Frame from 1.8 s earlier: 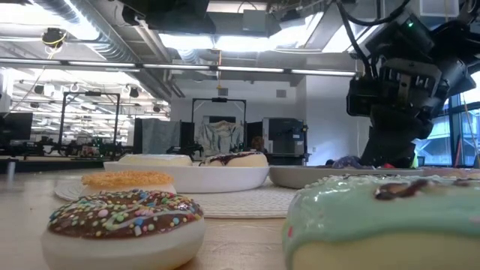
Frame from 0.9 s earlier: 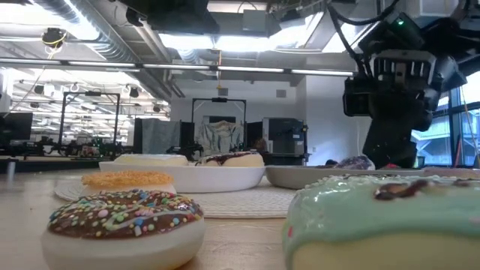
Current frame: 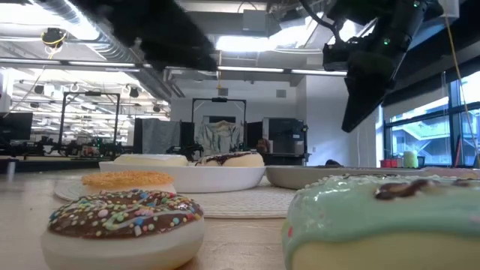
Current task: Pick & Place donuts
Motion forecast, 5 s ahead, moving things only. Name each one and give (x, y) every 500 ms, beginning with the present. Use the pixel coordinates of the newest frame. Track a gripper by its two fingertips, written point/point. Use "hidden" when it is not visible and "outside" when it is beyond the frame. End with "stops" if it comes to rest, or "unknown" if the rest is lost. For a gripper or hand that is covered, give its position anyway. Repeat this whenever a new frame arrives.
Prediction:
orange crumb-topped donut: (127, 189) (127, 189) (127, 190) (128, 190) (147, 170) (188, 128) (229, 85) (242, 59) (254, 32) (260, 21) (261, 21)
robot's left gripper: (216, 68)/(213, 53) (174, 80)/(150, 59) (171, 169)/(140, 165) (168, 194)/(141, 194) (160, 196)/(137, 195) (166, 167)/(166, 167) (231, 83)/(231, 83) (243, 35)/(243, 35) (253, 30)/(254, 30) (258, 17)/(259, 17) (258, 19)/(262, 19)
robot's right gripper: (344, 130)/(345, 131) (343, 130)/(345, 131) (343, 130)/(345, 131) (343, 130)/(345, 131) (343, 130)/(345, 131) (339, 129)/(342, 129) (313, 112)/(316, 115) (271, 39)/(275, 44) (267, 11)/(269, 22) (268, 20)/(269, 27) (269, 24)/(269, 26)

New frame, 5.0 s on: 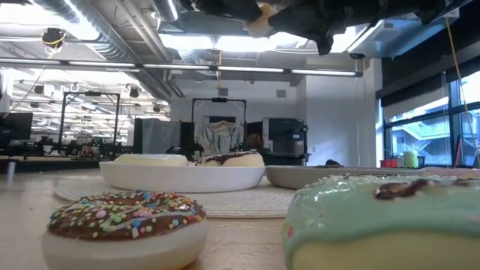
orange crumb-topped donut: (261, 21) (268, 44) (333, 108) (356, 146) (370, 156) (365, 153) (364, 160) (363, 165) (366, 165) (371, 170) (374, 173)
robot's left gripper: (258, 19)/(262, 19) (240, 20)/(253, 20) (232, 16)/(244, 17) (235, 22)/(247, 22) (238, 25)/(250, 25) (239, 25)/(251, 26) (242, 26)/(253, 26) (242, 26)/(253, 26) (242, 26)/(253, 26) (241, 28)/(252, 28) (237, 37)/(248, 38)
robot's right gripper: (269, 24)/(269, 26) (276, 48)/(277, 48) (344, 107)/(344, 108) (366, 140)/(366, 140) (377, 151)/(377, 152) (373, 148)/(373, 149) (372, 154)/(372, 155) (371, 162)/(371, 162) (379, 160)/(380, 171) (386, 151)/(388, 159) (455, 168)/(459, 165)

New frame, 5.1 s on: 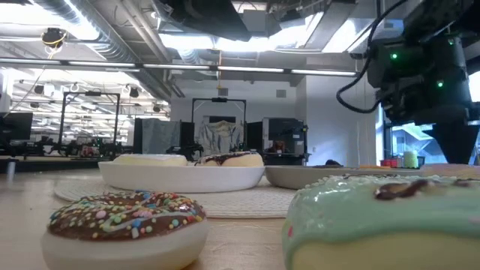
pink donut with chocolate drizzle: (452, 178) (452, 181) (451, 177) (450, 173) (365, 104) (292, 37) (284, 30) (278, 32) (277, 33) (245, 74) (203, 118)
robot's left gripper: (238, 38)/(248, 39) (241, 44)/(251, 45) (240, 45)/(249, 47) (241, 47)/(250, 47) (247, 42)/(258, 40) (255, 42)/(267, 37) (258, 35)/(270, 29) (261, 34)/(270, 30) (264, 34)/(266, 33) (240, 63)/(241, 63) (185, 115)/(186, 114)
robot's right gripper: (459, 173)/(463, 171) (451, 172)/(456, 171) (464, 185)/(469, 185) (448, 173)/(449, 173) (356, 98)/(357, 98) (304, 26)/(304, 27) (298, 19)/(298, 20) (290, 21)/(291, 22) (291, 23)/(291, 24) (297, 29)/(300, 35) (302, 41)/(305, 47)

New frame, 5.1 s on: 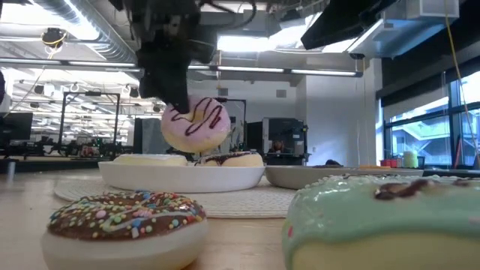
pink donut with chocolate drizzle: (196, 124) (188, 134) (197, 135) (188, 133) (180, 131) (184, 139) (184, 151) stops
robot's left gripper: (183, 116)/(184, 115) (175, 128)/(176, 128) (184, 129)/(185, 128) (178, 130)/(182, 125) (162, 136)/(167, 130) (161, 137)/(168, 128) (164, 139)/(173, 129) (166, 139)/(167, 132) (189, 61)/(189, 39) (201, 41)/outside (184, 147)/(117, 86)
robot's right gripper: (302, 42)/(305, 48) (310, 53)/(313, 58) (310, 54)/(313, 58) (310, 54)/(313, 58) (311, 54)/(313, 58) (311, 54)/(313, 58) (311, 54)/(313, 58) (327, 49)/(319, 62) (314, 73)/(303, 82) (301, 63)/(288, 74) (304, 54)/(294, 64)

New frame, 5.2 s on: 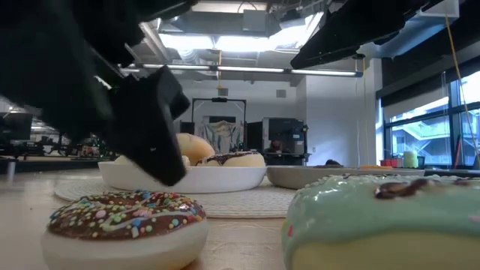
chocolate donut with sprinkles: (125, 232) (125, 232) (126, 235) (121, 234) (129, 210) (183, 99) (227, 9) (230, 5) (237, 13) (272, 64) (307, 115)
robot's left gripper: (178, 178)/(105, 138) (203, 178)/(165, 168) (193, 220)/(154, 226) (178, 228)/(138, 232) (175, 222)/(157, 221) (231, 41)/(231, 40) (225, 8)/(227, 8) (230, 1)/(231, 0) outside outside (180, 4)/outside
robot's right gripper: (303, 54)/(294, 65) (302, 52)/(295, 65) (305, 57)/(298, 70) (320, 64)/(312, 75) (323, 42)/(313, 58) (297, 10)/(295, 24) (254, 15)/(264, 30) (238, 1)/(244, 16) (242, 9)/(242, 10) (258, 29)/(258, 29) (321, 112)/(321, 112)

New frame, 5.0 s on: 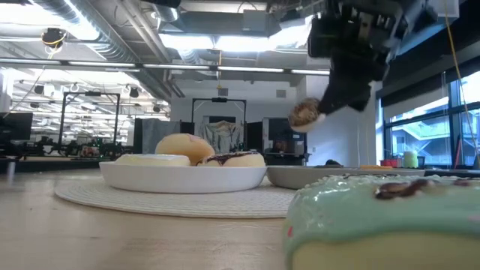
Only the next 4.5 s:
chocolate donut with sprinkles: (307, 115) (309, 139) (311, 163) (311, 165) (311, 166) hidden hidden hidden hidden hidden
robot's left gripper: (180, 4)/outside (176, 2)/outside (176, 4)/outside (175, 7)/outside (175, 8)/outside (174, 9)/outside (169, 15)/outside (164, 35)/(161, 18) (165, 65)/(161, 56) (164, 66)/(154, 61)
robot's right gripper: (321, 112)/(321, 112) (327, 137)/(327, 138) (323, 159)/(323, 159) (322, 159)/(324, 164) (320, 141)/(322, 151) (305, 97)/(304, 104) outside/(311, 1) (360, 49)/(320, 67) (398, 92)/(309, 112) (407, 167)/(318, 169)

